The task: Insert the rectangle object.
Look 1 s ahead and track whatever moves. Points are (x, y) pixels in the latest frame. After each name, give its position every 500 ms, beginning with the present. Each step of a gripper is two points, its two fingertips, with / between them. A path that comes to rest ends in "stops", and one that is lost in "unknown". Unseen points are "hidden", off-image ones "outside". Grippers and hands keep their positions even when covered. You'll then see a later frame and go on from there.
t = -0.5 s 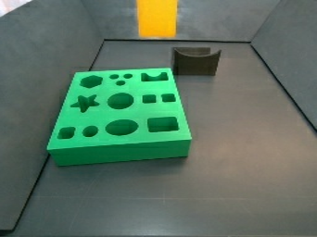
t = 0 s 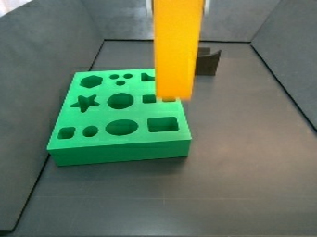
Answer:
orange rectangular block: (177, 40) (161, 73) (162, 80)
robot gripper: (151, 15)/(206, 14) (139, 66)/(184, 64) (140, 74)/(185, 71)

